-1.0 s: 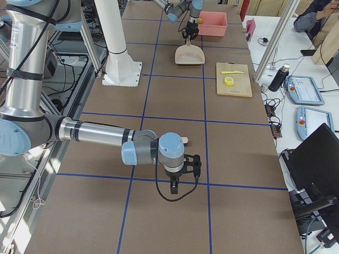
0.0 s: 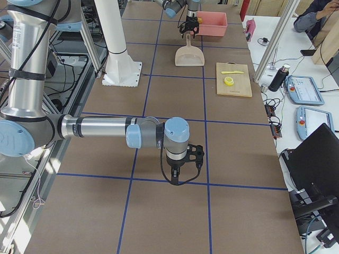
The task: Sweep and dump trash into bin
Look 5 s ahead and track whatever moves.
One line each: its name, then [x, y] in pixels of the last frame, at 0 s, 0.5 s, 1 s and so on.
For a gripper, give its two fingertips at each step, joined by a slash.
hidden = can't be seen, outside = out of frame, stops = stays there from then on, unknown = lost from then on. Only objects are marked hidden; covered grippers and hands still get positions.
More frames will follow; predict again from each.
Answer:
robot's left gripper: [193, 38]/[183, 38] [197, 20]/[190, 23] [193, 3]/[191, 7] outside/[181, 1] outside/[181, 1] outside stops

